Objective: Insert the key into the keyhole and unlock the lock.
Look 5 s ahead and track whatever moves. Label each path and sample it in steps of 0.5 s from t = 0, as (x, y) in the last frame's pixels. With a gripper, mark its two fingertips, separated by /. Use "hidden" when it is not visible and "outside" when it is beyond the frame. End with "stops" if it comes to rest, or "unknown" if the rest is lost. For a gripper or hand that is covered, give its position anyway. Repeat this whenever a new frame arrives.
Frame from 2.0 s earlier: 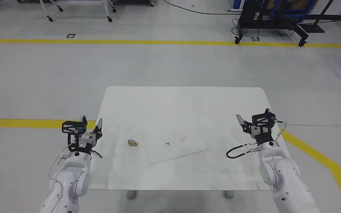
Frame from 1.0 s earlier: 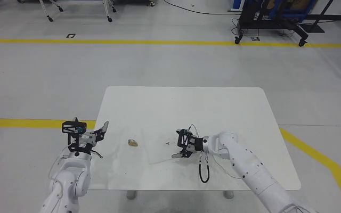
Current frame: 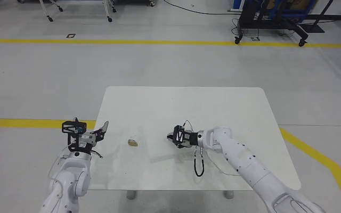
small metal key: (168, 139) (172, 137) (176, 136) (178, 135) (181, 132) (186, 127) (188, 121) (186, 117) (185, 113) (185, 112) (184, 118)
robot's left gripper: (76, 118)/(111, 122) (76, 118)/(111, 122) (136, 104)/(157, 128) (156, 109)/(169, 134) (159, 114)/(170, 139) (156, 108)/(170, 132) (155, 104)/(167, 121) (178, 108)/(177, 118) (183, 111)/(184, 114) (185, 112)/(185, 112) (183, 114)/(183, 114)
robot's right gripper: (167, 138)/(167, 138) (176, 135)/(176, 135) (176, 135)/(176, 135) (176, 135)/(176, 135) (178, 133)/(178, 133) (183, 130)/(183, 130) (193, 116)/(193, 116) (185, 112)/(185, 112) (186, 111)/(186, 111) (187, 109)/(187, 109) (188, 126)/(191, 113)

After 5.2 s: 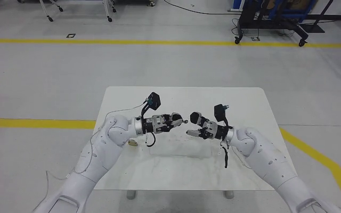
robot's left gripper: (184, 120)/(184, 120) (184, 126)/(184, 126) (183, 126)/(183, 127) (147, 112)/(156, 138) (123, 129)/(131, 158) (129, 131)/(135, 155) (135, 138)/(137, 147) (136, 142)/(136, 143) (132, 137)/(135, 149) (134, 143)/(134, 143) (135, 137)/(135, 137)
robot's right gripper: (188, 134)/(192, 115) (184, 130)/(184, 125) (186, 128)/(186, 128) (194, 124)/(194, 124) (191, 126)/(191, 126) stops

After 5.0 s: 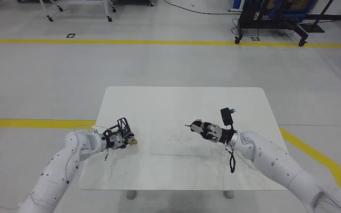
small metal key: (188, 126) (183, 122) (184, 117) (185, 113) (181, 114) (180, 115) (177, 120) (177, 129) (177, 132) stops
brass padlock: (132, 141) (147, 129) (147, 120) (148, 111) (156, 114) (163, 116) (167, 123) (169, 124) (170, 125) (171, 127) (172, 129)
robot's left gripper: (135, 137)/(135, 137) (148, 123)/(148, 123) (155, 120)/(155, 120) (151, 103)/(151, 103) (160, 111)/(160, 111) (168, 108)/(168, 108) (173, 119)/(173, 119) (174, 119)/(174, 119) (172, 121)/(172, 121) (174, 125)/(174, 125) (174, 126)/(174, 125)
robot's right gripper: (191, 125)/(191, 125) (185, 122)/(185, 121) (183, 117)/(183, 117) (187, 110)/(187, 110) (184, 114)/(184, 114) (183, 114)/(184, 114) (174, 120)/(174, 119) (180, 129)/(180, 129) (177, 134)/(177, 134) stops

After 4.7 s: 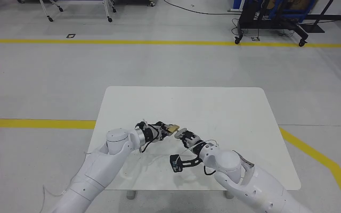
small metal key: (177, 133) (177, 134) (177, 133) (178, 129) (180, 130) (178, 125) (178, 128) (179, 133) (178, 127) (176, 118) (178, 120)
brass padlock: (172, 128) (172, 130) (172, 129) (173, 124) (174, 125) (173, 121) (174, 121) (176, 126) (173, 121) (171, 113) (173, 114)
robot's left gripper: (174, 126)/(174, 126) (174, 127)/(174, 126) (174, 127)/(174, 126) (175, 120)/(175, 120) (176, 122)/(176, 122) (175, 119)/(175, 119) (176, 113)/(176, 113) (179, 120)/(179, 120) (174, 113)/(174, 113) (172, 107)/(172, 106) (174, 107)/(174, 107)
robot's right gripper: (178, 132)/(178, 132) (176, 134)/(176, 134) (178, 138)/(175, 126) (185, 142)/(185, 119) (181, 131)/(181, 130) (178, 131)/(178, 131) (178, 139)/(178, 138) (178, 136)/(177, 136) (178, 140)/(178, 128) (179, 138)/(189, 111) (179, 123)/(181, 118)

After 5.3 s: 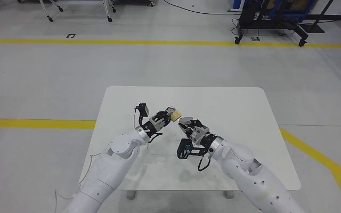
small metal key: (180, 120) (181, 120) (182, 120) (179, 123) (169, 132) (172, 138) (173, 137) (175, 138) (181, 137) (179, 150) (181, 151)
brass padlock: (174, 114) (175, 114) (175, 114) (174, 117) (169, 124) (173, 129) (175, 128) (177, 130) (183, 132) (182, 143) (183, 144)
robot's left gripper: (176, 108)/(175, 108) (177, 109)/(177, 109) (175, 109)/(175, 109) (170, 108)/(170, 108) (174, 114)/(174, 114) (179, 121)/(179, 121) (180, 121)/(180, 121) (177, 131)/(179, 115) (169, 123)/(168, 105) (165, 122)/(163, 104) (150, 109)/(145, 97)
robot's right gripper: (179, 123)/(181, 117) (179, 120)/(179, 120) (185, 118)/(185, 118) (181, 125)/(187, 114) (174, 136)/(177, 123) (173, 137)/(173, 128) (174, 133)/(174, 132) (176, 134)/(176, 134) (182, 134)/(182, 134) (180, 148)/(179, 129) (206, 141)/(226, 106)

